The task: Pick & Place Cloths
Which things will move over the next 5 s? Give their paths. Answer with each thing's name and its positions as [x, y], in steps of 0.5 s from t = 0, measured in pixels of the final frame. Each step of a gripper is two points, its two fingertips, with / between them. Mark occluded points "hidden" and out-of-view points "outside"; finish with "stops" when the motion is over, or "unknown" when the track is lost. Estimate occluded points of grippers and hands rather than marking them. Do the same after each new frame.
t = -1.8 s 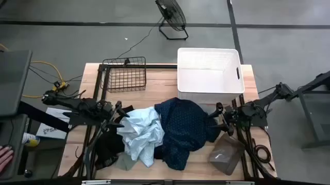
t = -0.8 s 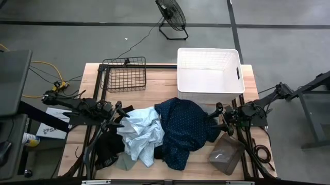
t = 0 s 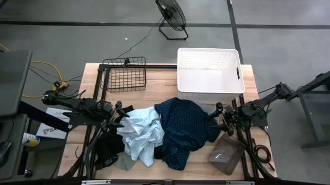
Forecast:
robot's right gripper: [210, 127]/[207, 118] [210, 127]/[207, 118] [210, 127]/[207, 118] [210, 127]/[207, 118] [210, 127]/[207, 118] [210, 126]/[206, 117] [209, 125]/[207, 114] [208, 125]/[206, 114] [193, 120]/[193, 109] [182, 125]/[187, 119] [181, 123]/[189, 121]

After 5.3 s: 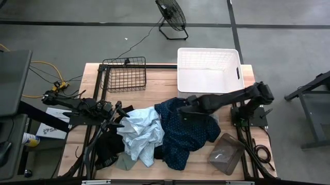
navy dotted shirt: [185, 129] [185, 129] [185, 129] [185, 129] [185, 129] [185, 129] [185, 128] [199, 110] [223, 85] [241, 57] [229, 47]
robot's right gripper: [186, 116]/[196, 113] [181, 121]/[190, 118] [180, 122]/[189, 117] [180, 120]/[191, 116] [183, 121]/[189, 119] [184, 120]/[184, 120] [183, 109]/[183, 109] [198, 84]/[198, 84] [246, 53]/[246, 53] [266, 28]/[266, 28] [273, 11]/[273, 11]

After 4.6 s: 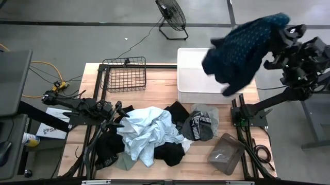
navy dotted shirt: [242, 50] [226, 46] [210, 41] [211, 59] [209, 72] [205, 80] stops
robot's right gripper: [273, 23]/[273, 23] [264, 9]/[264, 9] [229, 8]/[229, 8] [223, 31]/[223, 31] [216, 58]/[216, 58] [207, 71]/[207, 71] [208, 74]/[208, 74] [211, 72]/[211, 72] [207, 74]/[212, 73] [209, 70]/[217, 70] [216, 71]/[225, 70]

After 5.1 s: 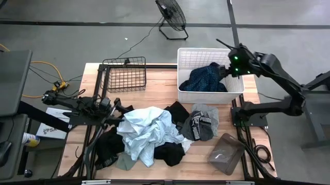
light blue shirt: [147, 133] [147, 133] [147, 133] [147, 133] [147, 133] [147, 133] [148, 133] [150, 131] [161, 115] [169, 102] [171, 95]
robot's left gripper: [129, 112]/[125, 121] [127, 100]/[124, 107] [133, 108]/[131, 118] [137, 117]/[134, 128] [140, 121]/[136, 134] [141, 119]/[137, 131] [139, 125]/[139, 125] [146, 119]/[146, 119] [157, 96]/[157, 97] [165, 81]/[165, 82] [171, 68]/[172, 69]
robot's right gripper: [217, 72]/[225, 71] [218, 76]/[226, 74] [217, 78]/[225, 75] [217, 78]/[225, 75] [218, 78]/[225, 75] [218, 78]/[225, 75] [218, 78]/[225, 75] [218, 79]/[225, 75] [212, 80]/[218, 75] [201, 84]/[203, 75] [191, 90]/[192, 74]

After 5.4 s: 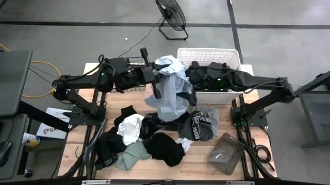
light blue shirt: [170, 89] [161, 93] [161, 94] [170, 88] [179, 82] [189, 75] [204, 57] [211, 61] [210, 73] [206, 79] [205, 81]
robot's left gripper: [174, 65]/[174, 66] [172, 57]/[172, 59] [172, 58]/[172, 59] [171, 57]/[173, 61] [162, 39]/[172, 58] [158, 35]/[170, 53] [157, 43]/[169, 58] [152, 57]/[162, 70] [144, 64]/[154, 76] [143, 65]/[152, 77] [139, 66]/[148, 78]
robot's right gripper: [173, 93]/[174, 77] [161, 106]/[160, 89] [160, 101]/[159, 92] [161, 95]/[161, 95] [174, 82]/[174, 82] [196, 60]/[196, 60] [213, 40]/[213, 40] [216, 47]/[216, 47] [210, 64]/[210, 64] [202, 73]/[202, 73] [200, 78]/[200, 78]

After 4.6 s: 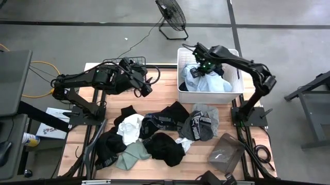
robot's left gripper: [142, 65]/[152, 77] [138, 66]/[147, 79] [138, 66]/[146, 79] [138, 68]/[147, 81] [138, 69]/[146, 81] [139, 72]/[147, 85] [143, 89]/[148, 101] [150, 100]/[152, 112] [154, 104]/[155, 116] stops
robot's right gripper: [201, 74]/[201, 74] [200, 78]/[200, 78] [199, 74]/[205, 72] [209, 73]/[217, 72] [210, 92]/[217, 89] [204, 110]/[212, 107] [200, 125]/[207, 122] [196, 128]/[203, 127] [193, 126]/[200, 124] [188, 127]/[194, 126] [191, 128]/[191, 128]

